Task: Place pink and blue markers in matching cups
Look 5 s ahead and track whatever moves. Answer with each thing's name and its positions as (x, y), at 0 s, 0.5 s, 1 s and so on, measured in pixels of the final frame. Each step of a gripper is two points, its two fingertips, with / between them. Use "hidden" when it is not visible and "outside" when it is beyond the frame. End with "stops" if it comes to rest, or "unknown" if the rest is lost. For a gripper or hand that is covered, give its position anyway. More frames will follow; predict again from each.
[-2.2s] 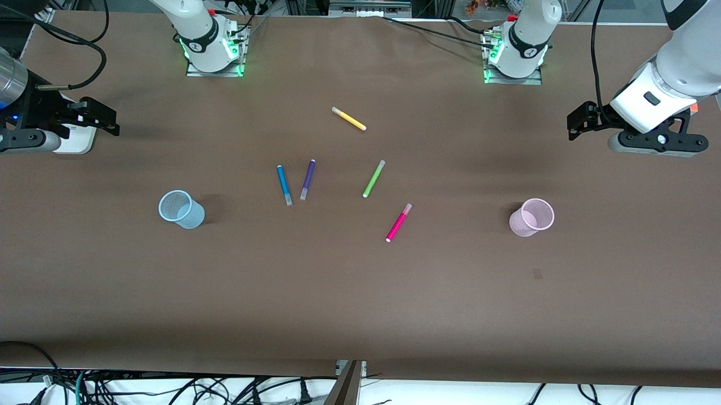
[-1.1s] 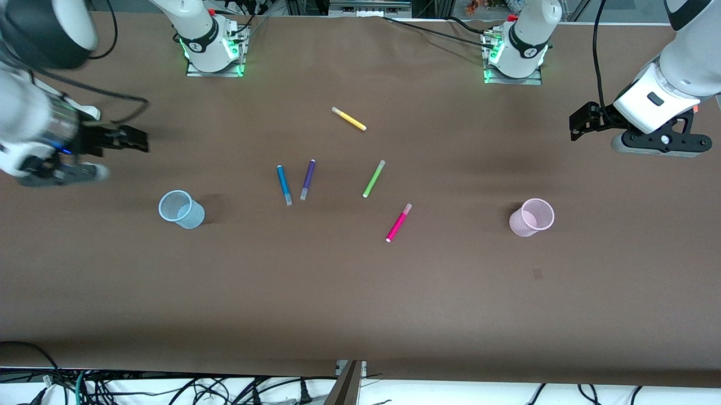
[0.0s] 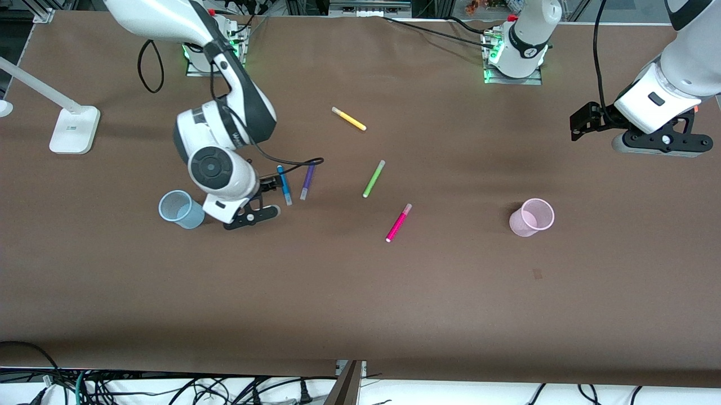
blue marker: (284, 185) (284, 185) (284, 185) (284, 185) hidden hidden hidden (186, 211) (182, 210) stops
robot's left gripper: (574, 137)/(619, 140) (574, 137)/(619, 140) (574, 137)/(619, 140) (573, 136)/(618, 140) (565, 136)/(609, 140) (510, 145)/(551, 151) (458, 181)/(493, 188) (426, 198)/(457, 209) (415, 204)/(444, 216) (403, 213)/(430, 225) (396, 218)/(419, 228)
robot's right gripper: (239, 197)/(272, 188) (264, 200)/(293, 193) (266, 199)/(294, 193) (270, 199)/(290, 194) (279, 200)/(284, 199) (269, 211)/(275, 209) (214, 217)/(219, 212) (196, 221)/(198, 215) (184, 217)/(185, 211) (186, 212)/(186, 206) (188, 204)/(188, 198)

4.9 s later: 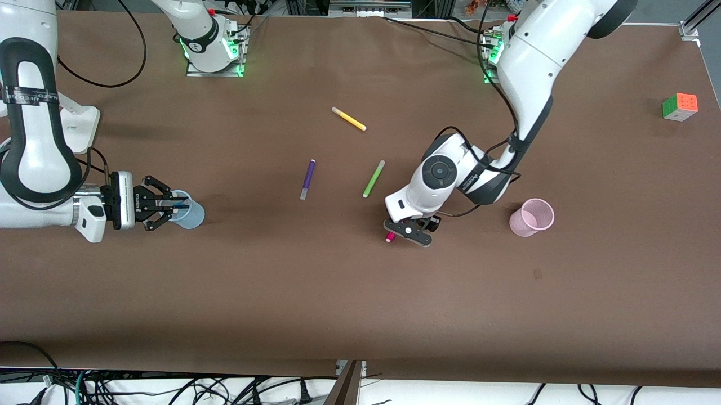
pink marker: (399, 223) (399, 223) (402, 227) hidden (486, 192) (521, 187) (534, 186) (540, 188) (536, 190) (532, 195) (532, 209)
robot's left gripper: (396, 216)/(420, 227) (394, 218)/(416, 228) (401, 225)/(407, 227) (427, 227)/(433, 228) (476, 193)/(484, 193) (520, 186)/(525, 184) (533, 191)/(536, 187) (537, 189)/(540, 185) (533, 191)/(535, 187) (529, 196)/(531, 192) (530, 205)/(534, 195)
robot's right gripper: (187, 206)/(187, 200) (183, 202)/(182, 196) (176, 215)/(176, 190) (158, 228)/(171, 197) (148, 216)/(176, 200) (139, 175)/(174, 172) (101, 149)/(142, 151) (69, 112)/(112, 117) (64, 111)/(108, 116) (63, 115)/(107, 120) (61, 116)/(106, 120)

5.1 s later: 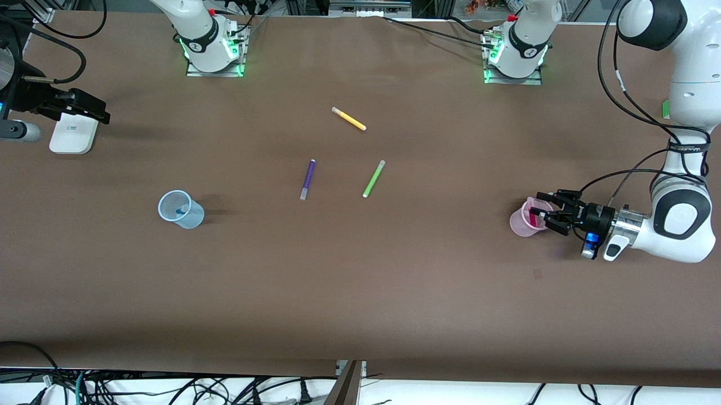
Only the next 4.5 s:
robot's left gripper: (531, 209)/(537, 195) (558, 218)/(568, 194) (583, 187)/(608, 167) (569, 153)/(611, 148) (557, 152)/(599, 153) stops

